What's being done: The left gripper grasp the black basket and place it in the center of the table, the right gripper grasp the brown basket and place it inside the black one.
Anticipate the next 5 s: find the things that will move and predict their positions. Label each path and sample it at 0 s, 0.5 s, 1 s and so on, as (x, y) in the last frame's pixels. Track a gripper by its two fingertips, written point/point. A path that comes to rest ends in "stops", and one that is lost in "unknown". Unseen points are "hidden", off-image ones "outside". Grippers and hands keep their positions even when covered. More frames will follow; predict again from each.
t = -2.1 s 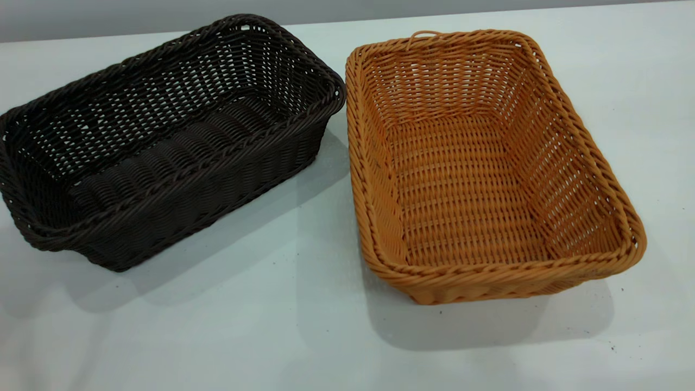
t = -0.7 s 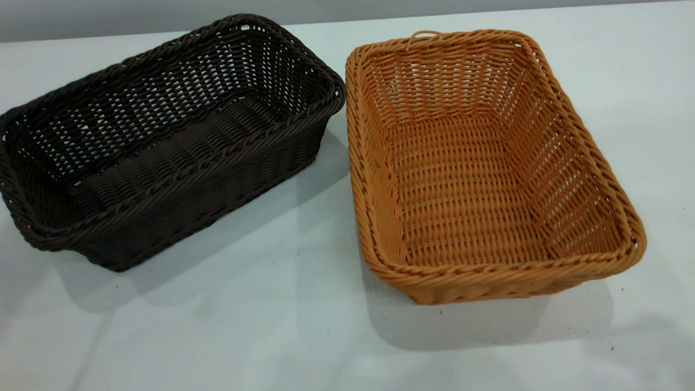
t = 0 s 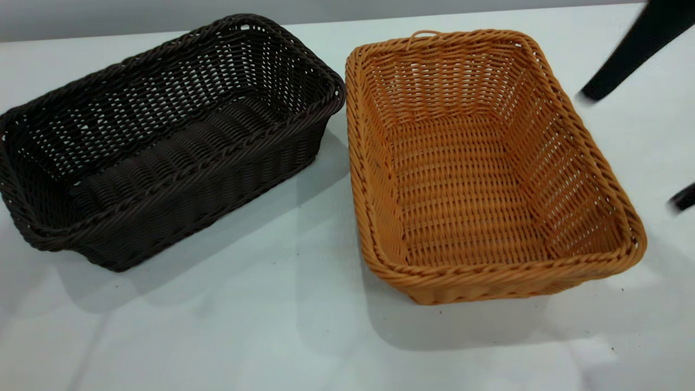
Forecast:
black wicker basket: (172, 146) (172, 146) (172, 146) (172, 146) (172, 146) (172, 146) (155, 144) (136, 147) (125, 151) stops
brown wicker basket: (478, 169) (478, 169) (478, 169) (478, 169) (478, 169) (471, 159) (450, 141) (422, 112) (439, 81) (450, 39) (472, 9)
right gripper: (583, 97)/(673, 206) (501, 184)/(600, 272) (504, 220)/(597, 302) (504, 256)/(591, 332) (484, 261)/(561, 336) (467, 236)/(523, 301) (482, 217)/(508, 256) (493, 162)/(513, 185) (538, 109)/(554, 124) (571, 39)/(587, 49) outside

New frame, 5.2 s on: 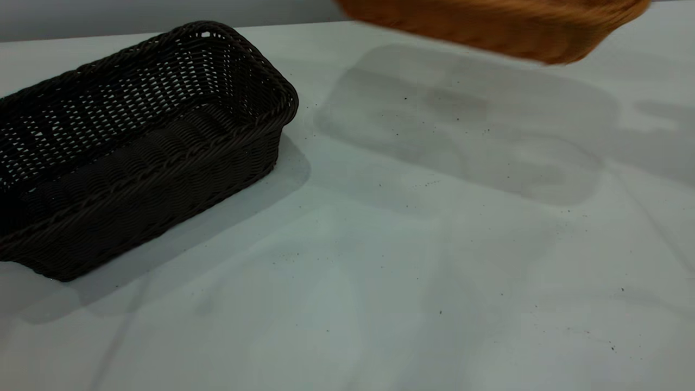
black wicker basket: (124, 152) (124, 152) (124, 152) (124, 152) (124, 152) (137, 149) (184, 152) (271, 172) (300, 192) stops
left gripper: outside outside (203, 114)/(179, 89) (205, 144)/(180, 115) (202, 182)/(183, 149) (200, 199)/(187, 172) (226, 218)/(219, 196) (299, 256)/(296, 233) (330, 280)/(328, 256) (326, 281)/(325, 254) (325, 285)/(326, 248)

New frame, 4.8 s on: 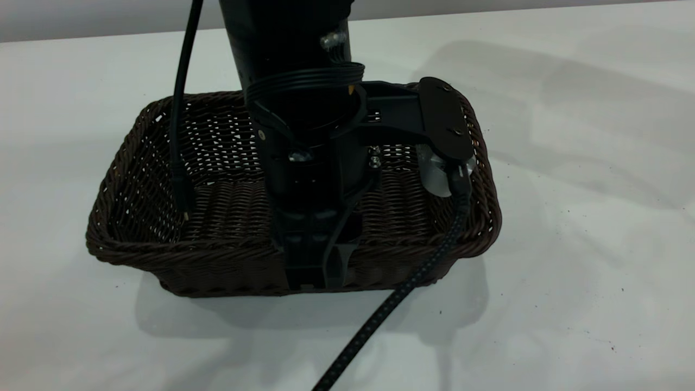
brown wicker basket: hidden hidden hidden hidden (576, 0) (520, 2) (460, 39) (375, 105) (338, 131) (310, 126) (282, 141)
left gripper: (321, 282)/(323, 252) (328, 288)/(329, 244) (334, 276)/(335, 228) (326, 198)/(333, 173) outside outside outside outside outside outside outside
right gripper: outside outside outside outside outside outside outside (554, 7)/(580, 13) (503, 48)/(530, 53) (478, 57)/(504, 62) (448, 77)/(474, 83)

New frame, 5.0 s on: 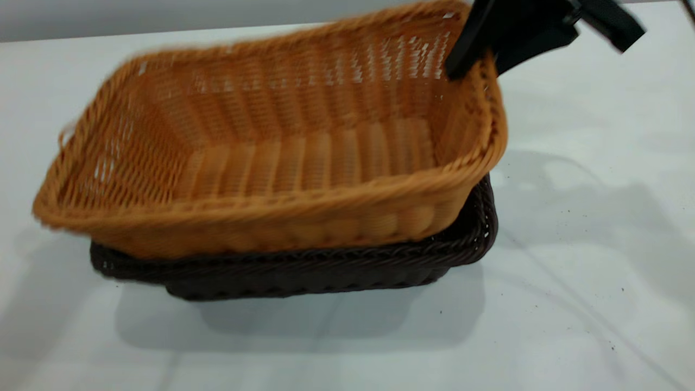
brown wicker basket: (282, 141) (277, 143) (283, 153) stops
right gripper: (448, 76)/(475, 83) (443, 82)/(469, 89) (428, 74)/(482, 93) (477, 12)/(531, 37) outside outside outside outside outside outside outside

